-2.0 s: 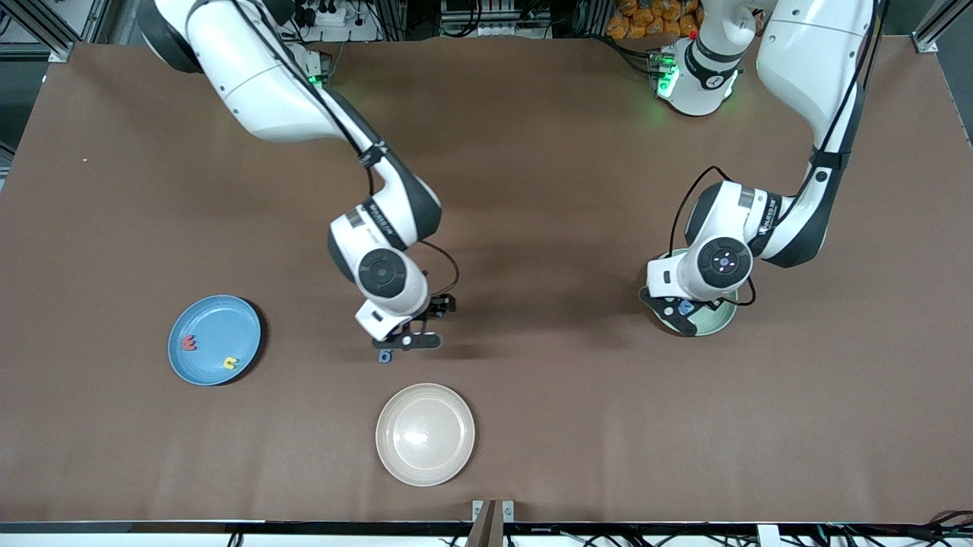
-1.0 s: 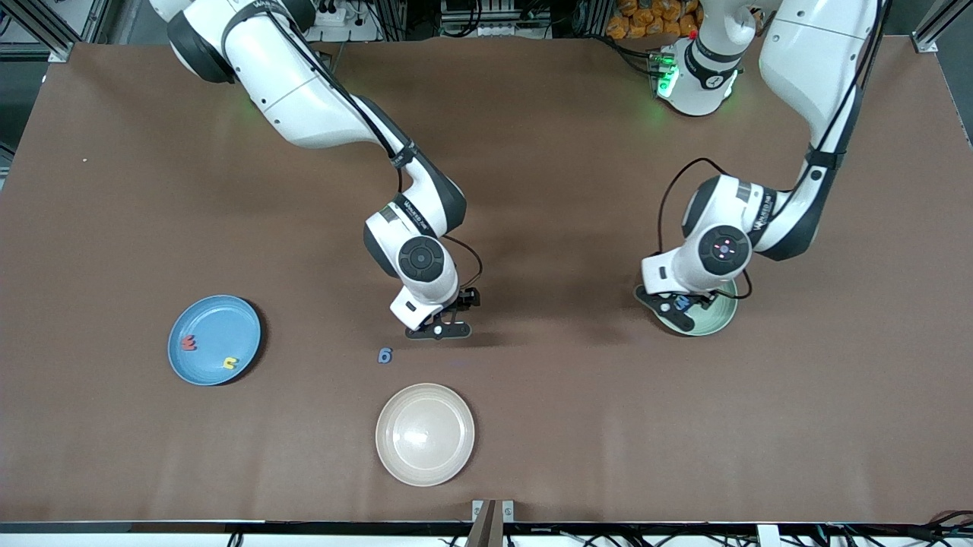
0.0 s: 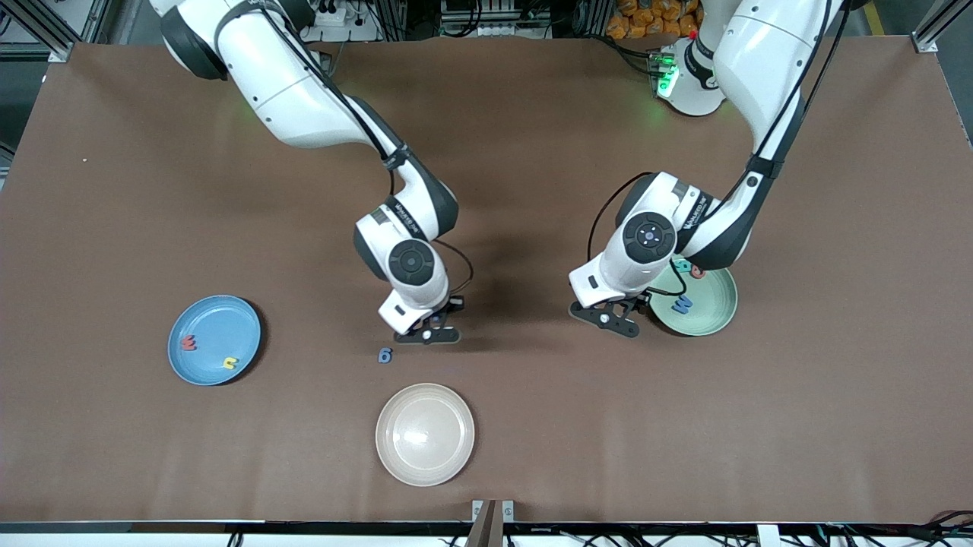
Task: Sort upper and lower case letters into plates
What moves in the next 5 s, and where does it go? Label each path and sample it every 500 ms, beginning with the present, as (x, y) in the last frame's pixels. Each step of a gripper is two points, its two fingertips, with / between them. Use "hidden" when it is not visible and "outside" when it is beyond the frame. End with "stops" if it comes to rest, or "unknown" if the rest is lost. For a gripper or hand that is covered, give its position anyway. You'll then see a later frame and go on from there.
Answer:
robot's left gripper: (583, 292)/(623, 308) (587, 295)/(628, 310) (537, 297)/(575, 313) (457, 306)/(493, 325) (405, 297)/(436, 323) (388, 287)/(418, 313) (386, 285)/(415, 309) (392, 296)/(418, 317) stops
robot's right gripper: (434, 312)/(438, 312) (334, 340)/(339, 340) (205, 338)/(210, 340) (172, 332)/(199, 341) (147, 327)/(187, 342) (141, 327)/(182, 342) (147, 325)/(189, 338) stops

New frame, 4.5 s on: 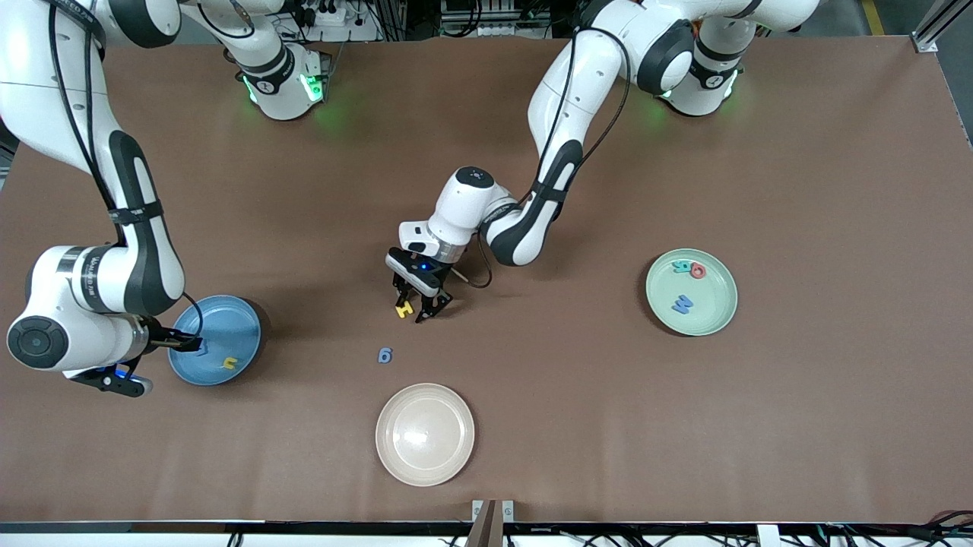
yellow letter H: (404, 310) (403, 309) (401, 308) (399, 307) (398, 307) (397, 307) (392, 307) (400, 312) (420, 313) (432, 309) (445, 304)
robot's left gripper: (397, 306)/(416, 321) (395, 302)/(416, 320) (389, 295)/(408, 311) (392, 300)/(406, 312) (394, 302)/(404, 311) (394, 302)/(404, 311) (388, 302)/(399, 311) (392, 308)/(403, 318) (426, 303)/(437, 314) (448, 296)/(459, 307) (448, 296)/(459, 307)
robot's right gripper: (152, 325)/(195, 338) (152, 325)/(195, 338) (152, 325)/(195, 338) (152, 326)/(195, 338) (156, 328)/(199, 340) (175, 334)/(217, 346) (200, 346)/(240, 358) (230, 352)/(267, 365) (303, 359)/(340, 366) (352, 360)/(391, 361) (359, 357)/(398, 358)

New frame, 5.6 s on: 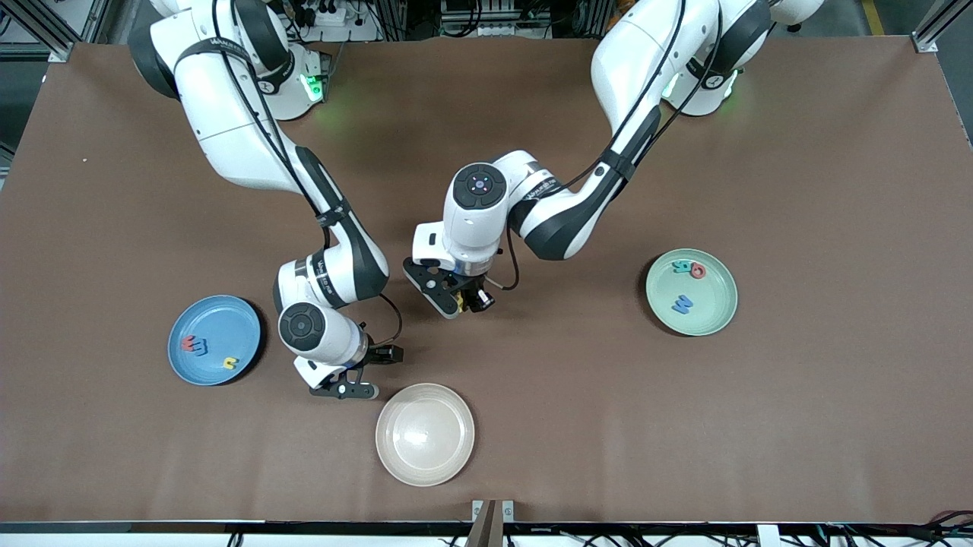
yellow letter H: (459, 299) (460, 299) (479, 299) (479, 299) (479, 299) hidden hidden hidden hidden hidden hidden
robot's left gripper: (448, 296)/(459, 307) (453, 296)/(465, 307) (461, 295)/(472, 306) (461, 295)/(472, 306) (483, 290)/(493, 302) (575, 297)/(585, 312) (566, 291)/(576, 306) (579, 292)/(589, 306) (637, 281)/(649, 294) (675, 283)/(689, 292) (705, 282)/(719, 288)
robot's right gripper: (355, 356)/(394, 357) (356, 356)/(394, 357) (367, 358)/(385, 359) (353, 365)/(366, 367) (257, 365)/(271, 367) (197, 355)/(211, 356) (202, 351)/(216, 352) (204, 349)/(218, 350) (185, 342)/(224, 345) (189, 318)/(232, 317) (235, 271)/(277, 268)

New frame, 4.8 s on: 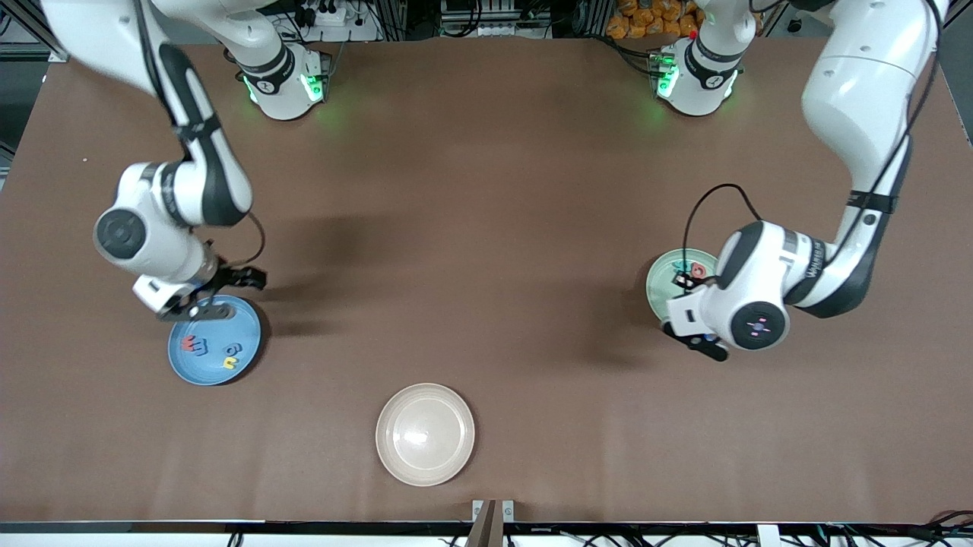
robot's left gripper: (692, 283)/(706, 290) (697, 281)/(712, 287) (687, 278)/(722, 291) (706, 298)/(753, 304) (763, 302)/(821, 302) (806, 264)/(872, 269) (842, 256)/(907, 256) (844, 250)/(906, 249) (837, 225)/(902, 224) (818, 204)/(884, 203) (809, 200)/(873, 199)
robot's right gripper: (220, 286)/(262, 283) (214, 268)/(257, 264) (158, 247)/(205, 243) (97, 227)/(153, 223) (55, 209)/(118, 205) (44, 193)/(108, 188) stops

